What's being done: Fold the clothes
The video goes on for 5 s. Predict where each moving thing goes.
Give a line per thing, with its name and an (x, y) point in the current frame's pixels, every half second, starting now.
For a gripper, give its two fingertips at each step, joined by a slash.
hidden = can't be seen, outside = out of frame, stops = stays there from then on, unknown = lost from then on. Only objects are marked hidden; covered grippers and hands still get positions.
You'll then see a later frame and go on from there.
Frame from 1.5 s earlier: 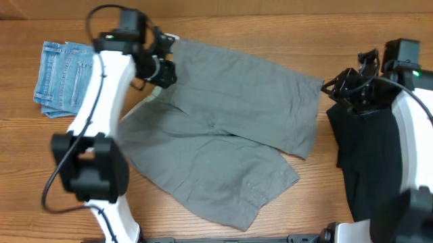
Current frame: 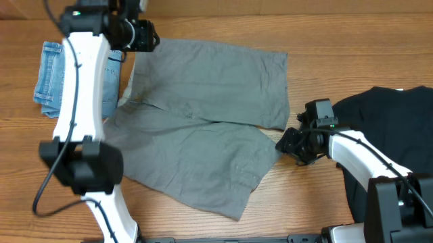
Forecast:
grey shorts: (202, 126) (209, 120) (216, 115) stops
robot's left gripper: (145, 41)/(159, 41) (138, 51)/(152, 51) (121, 85)/(138, 85) (100, 119)/(122, 116) (120, 146)/(137, 142) (120, 151)/(136, 145) (120, 151)/(136, 145) (120, 150)/(137, 144) (119, 149)/(137, 143) (119, 151)/(137, 144) (120, 153)/(137, 146)
robot's right gripper: (277, 147)/(286, 152) (302, 116)/(303, 117) (307, 119)/(320, 130) (296, 165)/(309, 178) (278, 191)/(290, 204) (273, 184)/(285, 199) (277, 190)/(290, 205) (283, 196)/(293, 205) (276, 191)/(284, 201) (273, 195)/(276, 199) (286, 190)/(286, 190)

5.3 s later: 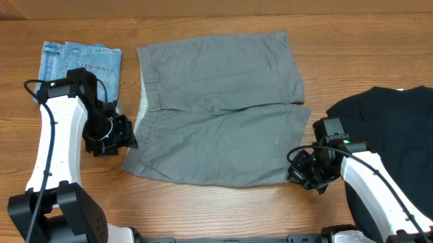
grey shorts: (219, 109) (219, 109) (219, 109) (219, 109) (219, 109) (219, 109) (219, 108) (216, 106) (210, 104) (209, 101) (214, 102)
robot's left gripper: (119, 153)/(137, 146) (127, 173)/(149, 163) (133, 179)/(148, 169) (138, 187)/(150, 174) (142, 180)/(144, 177) (129, 182)/(141, 168) (131, 172)/(132, 171) (130, 166)/(130, 166) (129, 176)/(129, 176) (129, 176)/(129, 176) (123, 171)/(123, 171)
robot's right gripper: (290, 180)/(290, 180) (290, 170)/(290, 170) (290, 170)/(290, 170) (290, 169)/(290, 169) (290, 169)/(290, 169) (290, 169)/(290, 169) (290, 168)/(290, 168) (291, 163)/(292, 163) (304, 129)/(304, 129) (312, 95)/(312, 95) (320, 93)/(320, 93)

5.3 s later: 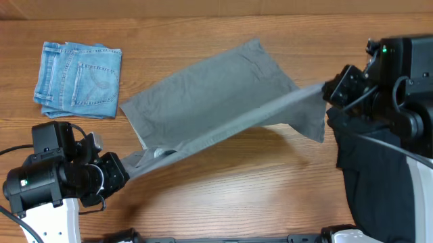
grey shorts: (220, 107) (215, 104) (212, 101) (213, 98) (214, 97) (214, 97) (214, 97) (213, 97) (213, 99) stops
robot's left gripper: (126, 177)/(126, 177) (112, 137)/(113, 137) (118, 124)/(119, 123) (106, 120)/(115, 115) (101, 127)/(119, 116) (112, 96)/(130, 90) (125, 88)/(139, 85) (139, 85)/(140, 85) (131, 86)/(131, 86) (106, 106)/(123, 99) (118, 113)/(133, 106)
robot's right gripper: (326, 86)/(326, 86) (294, 48)/(294, 48) (280, 29)/(280, 29) (276, 22)/(286, 29) (273, 49)/(294, 59) (261, 80)/(278, 86) (235, 90)/(250, 93) (234, 93)/(248, 96) (237, 95)/(252, 97) (239, 94)/(254, 97) (256, 87)/(271, 91)

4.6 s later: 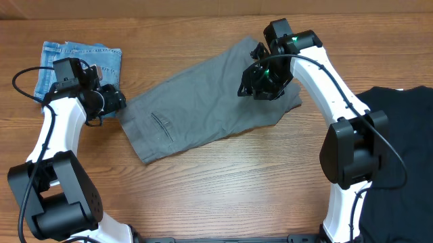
grey shorts: (212, 101) (212, 101) (213, 102) (220, 104) (227, 107) (227, 108) (252, 110) (253, 110) (255, 110) stops
robot's left gripper: (104, 107)/(124, 98) (122, 113)/(136, 107) (134, 108)/(148, 104) (141, 110)/(156, 106) (148, 119)/(164, 117) (148, 131)/(166, 130) (151, 124)/(167, 122) (171, 131)/(177, 130) (172, 127)/(184, 124) (172, 126)/(188, 122) (173, 125)/(181, 124)
robot's right gripper: (239, 95)/(254, 97) (264, 82)/(274, 85) (281, 86)/(297, 91) (308, 114)/(313, 116) (288, 85)/(304, 92) (286, 91)/(286, 91) (317, 101)/(326, 109) (301, 88)/(314, 95) (298, 117)/(303, 120) (307, 119)/(314, 125) (308, 71)/(322, 78)

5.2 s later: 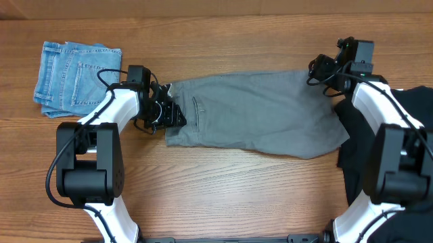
grey shorts: (256, 113) (257, 112) (256, 112) (253, 113) (249, 117) (241, 122) (231, 122) (224, 122) (226, 123) (229, 123) (230, 124)
robot's left gripper: (173, 125)/(184, 123) (173, 125)/(183, 123) (172, 126)/(185, 124) (168, 106)/(176, 104) (189, 121)/(200, 122) (155, 119)/(172, 116) (168, 93)/(187, 91) (175, 100)/(194, 103) (161, 123)/(179, 123) (132, 116)/(158, 111) (125, 132)/(152, 124)
robot's right gripper: (311, 65)/(325, 72) (316, 74)/(316, 74) (319, 65)/(336, 78) (317, 109)/(322, 114) (315, 146)/(316, 147) (315, 140)/(319, 143) (290, 145)/(291, 146) (304, 152)/(305, 152) (305, 153)/(305, 153) (297, 125)/(300, 127) (268, 136)/(273, 138)

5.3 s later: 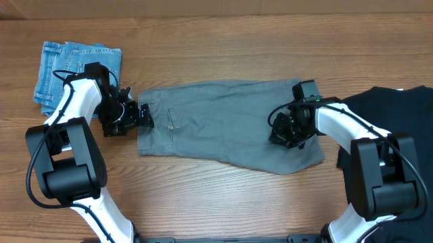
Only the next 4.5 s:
grey shorts: (230, 124) (231, 124) (240, 125) (203, 116) (186, 114) (197, 120) (209, 126) (216, 128) (221, 127) (226, 126)
robot's left gripper: (127, 133)/(153, 125) (145, 128)/(168, 121) (174, 129)/(177, 128) (147, 114)/(148, 114) (144, 79)/(145, 78) (200, 97)/(201, 97) (205, 111)/(233, 111) (169, 95)/(192, 93) (174, 124)/(194, 124) (183, 133)/(194, 133)
robot's right gripper: (272, 140)/(274, 142) (274, 140)/(275, 142) (274, 141)/(276, 142) (290, 140)/(292, 142) (295, 130)/(297, 132) (295, 131)/(297, 132) (295, 130)/(297, 132) (255, 113)/(267, 113) (254, 133)/(254, 133) (262, 118)/(270, 118)

